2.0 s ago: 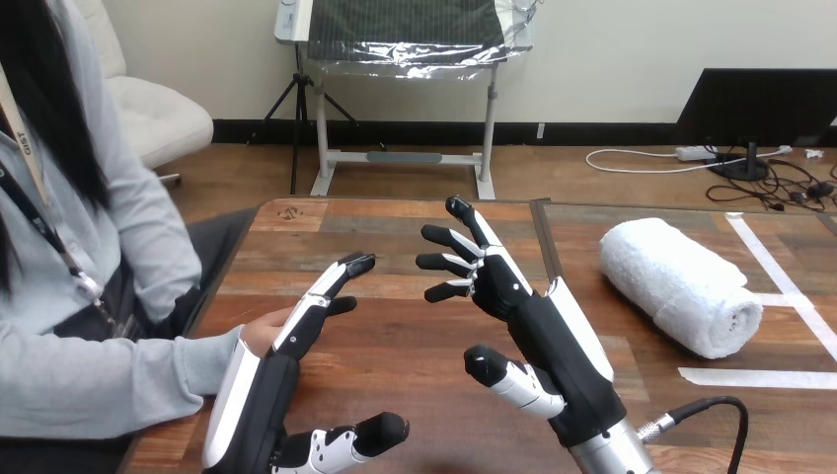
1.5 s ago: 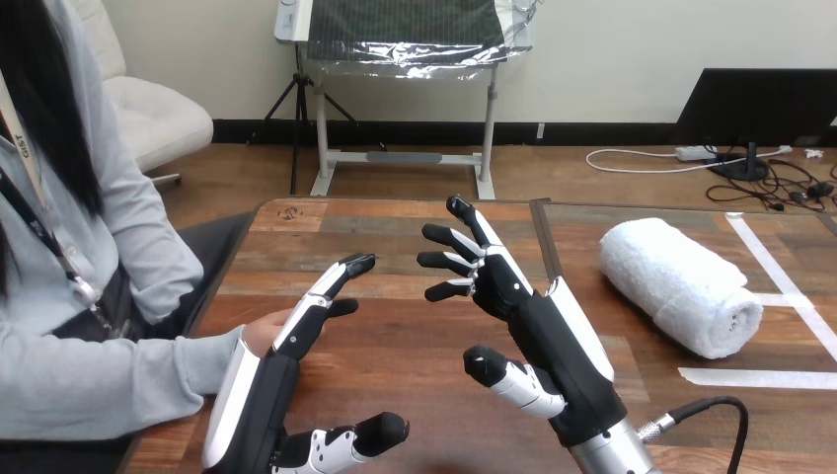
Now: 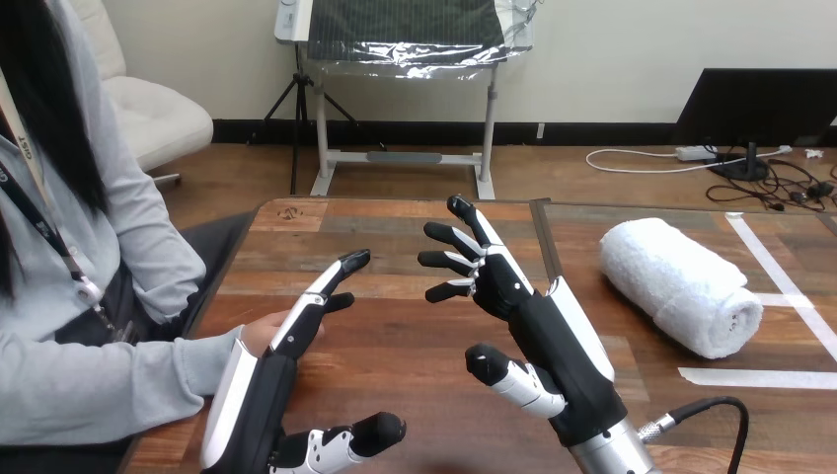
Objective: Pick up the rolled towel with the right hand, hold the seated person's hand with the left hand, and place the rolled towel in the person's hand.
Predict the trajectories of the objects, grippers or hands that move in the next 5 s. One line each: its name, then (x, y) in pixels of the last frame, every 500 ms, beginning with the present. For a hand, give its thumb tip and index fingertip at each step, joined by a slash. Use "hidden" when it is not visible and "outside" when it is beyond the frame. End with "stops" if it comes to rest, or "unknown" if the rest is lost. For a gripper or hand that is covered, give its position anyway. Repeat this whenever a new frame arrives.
left robot hand: (400, 424)/(368, 254) (390, 416)/(357, 249) (368, 398)/(323, 232) (369, 397)/(317, 226) (370, 396)/(311, 221) (367, 394)/(309, 220) (367, 398)/(312, 224) (368, 403)/(315, 229) (368, 407)/(316, 233) (362, 406)/(310, 234) (358, 408)/(304, 236)
right robot hand: (471, 354)/(452, 199) (471, 351)/(458, 196) (479, 327)/(481, 177) (502, 267)/(534, 125) (526, 207)/(587, 73) (544, 175)/(625, 49) (566, 159)/(652, 45) (582, 160)/(666, 65) (595, 168)/(678, 90) (601, 186)/(686, 112) (606, 201)/(691, 134)
human hand (with ring) on the right: (310, 310)/(323, 326) (318, 310)/(324, 329) (330, 305)/(327, 329) (322, 301)/(323, 320) (315, 297)/(319, 311) (308, 292)/(314, 308) (293, 280)/(304, 294) (289, 268)/(305, 279) (289, 260)/(308, 270) (295, 272)/(310, 285) (308, 287)/(317, 304)
human hand on the left: outside outside outside outside (190, 278)/(233, 278) (188, 287)/(224, 281) (205, 277)/(228, 274) (220, 264)/(237, 264) (224, 256)/(239, 258) (185, 269)/(206, 269) (115, 301)/(147, 309)

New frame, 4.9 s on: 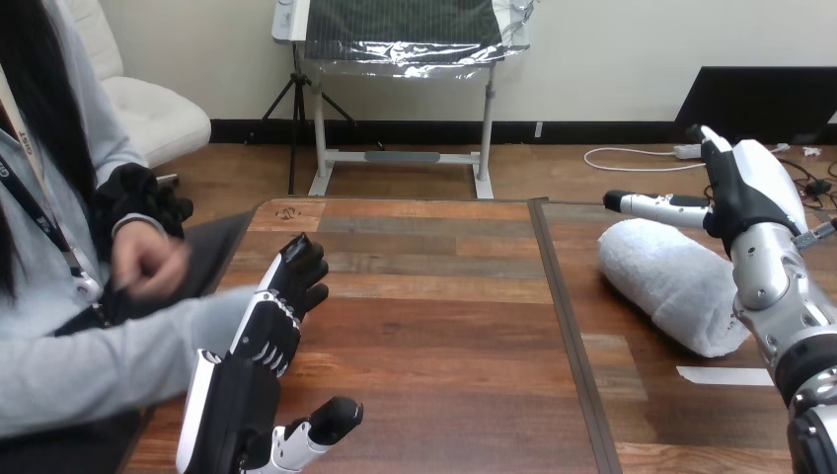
left robot hand: (358, 407)/(305, 236) (356, 412)/(301, 237) (351, 420)/(293, 240) (352, 443)/(282, 234) (340, 467)/(267, 246) (331, 470)/(263, 260) (323, 472)/(259, 274) (320, 472)/(262, 285) (320, 472)/(263, 287) (320, 472)/(265, 292) (320, 472)/(266, 295)
right robot hand: (605, 199)/(691, 131) (611, 207)/(694, 143) (624, 210)/(708, 144) (630, 220)/(718, 153) (636, 236)/(722, 168) (631, 255)/(716, 188) (626, 274)/(711, 209) (621, 304)/(704, 240) (623, 309)/(708, 249) (623, 304)/(710, 249) (629, 309)/(718, 256)
human hand (with ring) on the right: (305, 284)/(314, 302) (318, 297)/(327, 311) (314, 302)/(326, 317) (313, 300)/(323, 319) stops
human hand on the left: (120, 287)/(152, 295) (107, 344)/(137, 352) (144, 354)/(162, 359) outside outside outside outside outside outside outside outside

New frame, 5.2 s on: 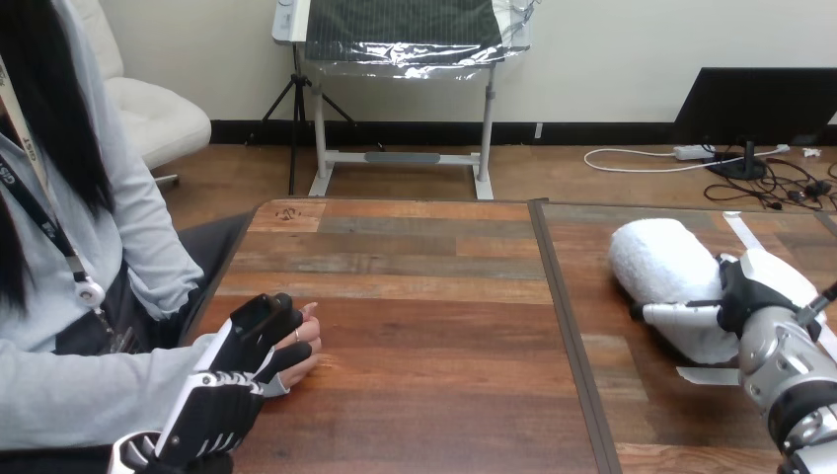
rolled white towel: (684, 291) (677, 295) (671, 299) (671, 300) (669, 299) (646, 293) (612, 279) (585, 257) (568, 239) (552, 221) (536, 219)
left robot hand: (320, 472)/(267, 296) (313, 472)/(261, 295) (306, 472)/(255, 295) (307, 472)/(257, 293) (311, 472)/(262, 288) (321, 472)/(276, 286) (341, 472)/(299, 284) (358, 472)/(310, 284) (363, 472)/(308, 283) (369, 472)/(306, 282) (361, 472)/(288, 282)
right robot hand: (632, 312)/(721, 259) (643, 321)/(719, 266) (654, 329)/(718, 272) (658, 329)/(720, 273) (655, 327)/(718, 271) (634, 319)/(699, 268) (601, 304)/(667, 257) (575, 283)/(640, 239) (560, 268)/(625, 224) (545, 253)/(611, 210) (532, 253)/(598, 210)
human hand (with ring) on the right: (316, 304)/(319, 325) (318, 306)/(320, 325) (320, 307)/(320, 326) (320, 308)/(320, 326) (318, 308)/(319, 326) (318, 308)/(319, 326) (318, 309)/(320, 327) (317, 311)/(319, 330) (315, 313)/(317, 334) (313, 316)/(314, 338) (318, 321)/(316, 342)

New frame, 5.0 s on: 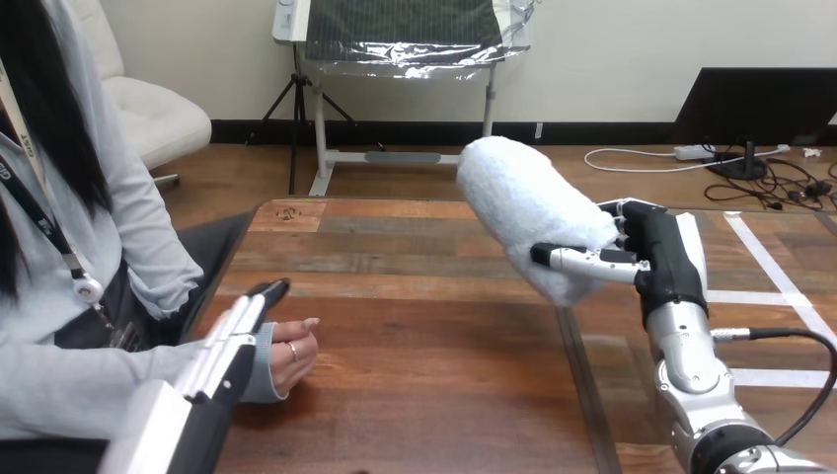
rolled white towel: (536, 219) (527, 225) (524, 234) (522, 233) (521, 232) (522, 224) (518, 212) (517, 196) (520, 181) (516, 177) (509, 180)
left robot hand: (361, 472)/(288, 282) (316, 467)/(250, 276) (265, 449)/(207, 262) (242, 407)/(216, 227) (235, 373)/(220, 202) (229, 382)/(232, 229) (228, 393)/(237, 259) (226, 412)/(240, 287) (225, 426)/(237, 308) (223, 433)/(231, 322) (221, 436)/(227, 328)
right robot hand: (532, 253)/(598, 210) (524, 259)/(588, 219) (522, 270)/(585, 229) (521, 270)/(583, 228) (522, 270)/(583, 229) (524, 263)/(585, 223) (521, 255)/(581, 215) (523, 244)/(582, 201) (526, 234)/(586, 188) (524, 234)/(584, 185) (518, 240)/(578, 187)
human hand (with ring) on the right: (318, 321)/(316, 342) (319, 322)/(318, 343) (320, 321)/(319, 343) (320, 321)/(319, 343) (320, 321)/(319, 343) (326, 321)/(322, 343) (335, 326)/(327, 344) (341, 331)/(332, 349) (346, 337)/(337, 354) (350, 343)/(340, 358) (353, 344)/(342, 360)

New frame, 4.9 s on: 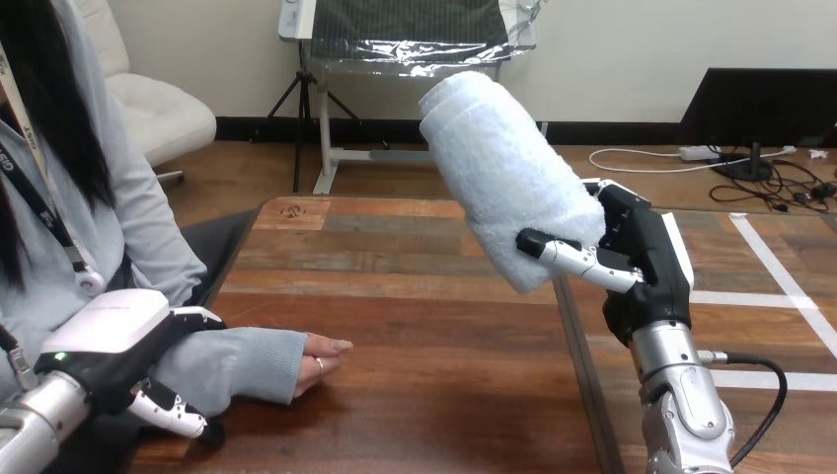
rolled white towel: (509, 179) (509, 180) (509, 181) (507, 184) (500, 193) (492, 203) (481, 215) (466, 232) (464, 236) (451, 251) (437, 263)
left robot hand: (221, 436)/(226, 329) (223, 434)/(229, 326) (225, 431)/(232, 324) (227, 429)/(234, 323) (228, 426)/(232, 325) (229, 423)/(230, 327) (233, 420)/(232, 328) (241, 415)/(239, 327) (247, 401)/(245, 316) (256, 381)/(255, 295) (262, 368)/(262, 279)
right robot hand: (518, 240)/(578, 187) (518, 243)/(578, 188) (518, 246)/(578, 189) (517, 250)/(577, 191) (511, 258)/(570, 199) (506, 266)/(563, 206) (497, 276)/(552, 215) (483, 288)/(538, 227) (480, 292)/(534, 229) (468, 306)/(521, 242) (456, 316)/(507, 252)
human hand (with ring) on the right: (352, 344)/(341, 360) (356, 343)/(345, 359) (361, 342)/(348, 358) (364, 342)/(350, 358) (360, 343)/(347, 360) (357, 344)/(344, 363) (356, 346)/(347, 366) (358, 350)/(357, 372) (364, 335)/(382, 364) (369, 304)/(403, 340) (376, 290)/(414, 319)

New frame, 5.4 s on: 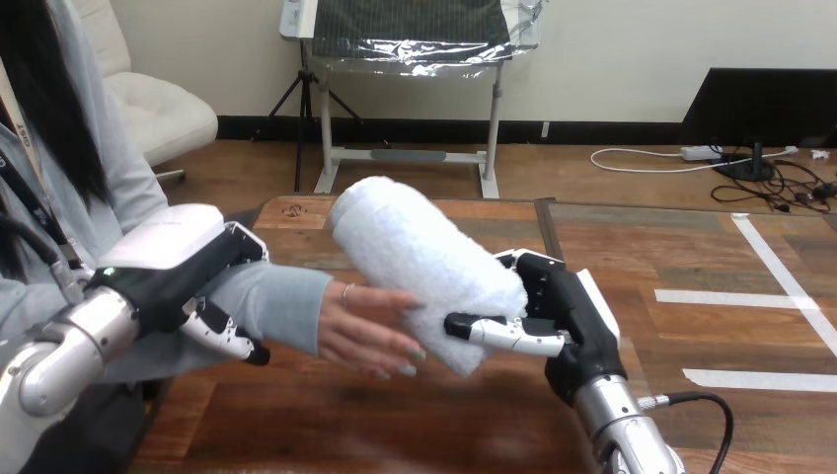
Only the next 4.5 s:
rolled white towel: (426, 272) (418, 274) (422, 267) (428, 270) (428, 276) (429, 278) (429, 277) (423, 278) (417, 274) (426, 255)
left robot hand: (267, 357)/(267, 266) (275, 340)/(275, 247) (282, 329)/(281, 234) (292, 326)/(290, 233) (295, 327)/(294, 234) (299, 326)/(297, 232) (302, 324)/(300, 230) (307, 321)/(312, 229) (318, 317)/(323, 227) (336, 309)/(344, 181)
right robot hand: (446, 323)/(496, 261) (437, 325)/(487, 263) (437, 321)/(488, 262) (435, 327)/(492, 268) (433, 335)/(491, 276) (433, 336)/(490, 278) (434, 335)/(490, 278) (424, 347)/(478, 284) (408, 373)/(462, 296) (402, 355)/(468, 291)
human hand (with ring) on the right: (382, 279)/(424, 302) (381, 249)/(434, 259) (382, 228)/(445, 224) (386, 229)/(441, 232) (386, 234)/(440, 237) (387, 234)/(440, 238) (388, 233)/(443, 236) (389, 236)/(443, 242) (391, 240)/(446, 247) (396, 225)/(455, 230)

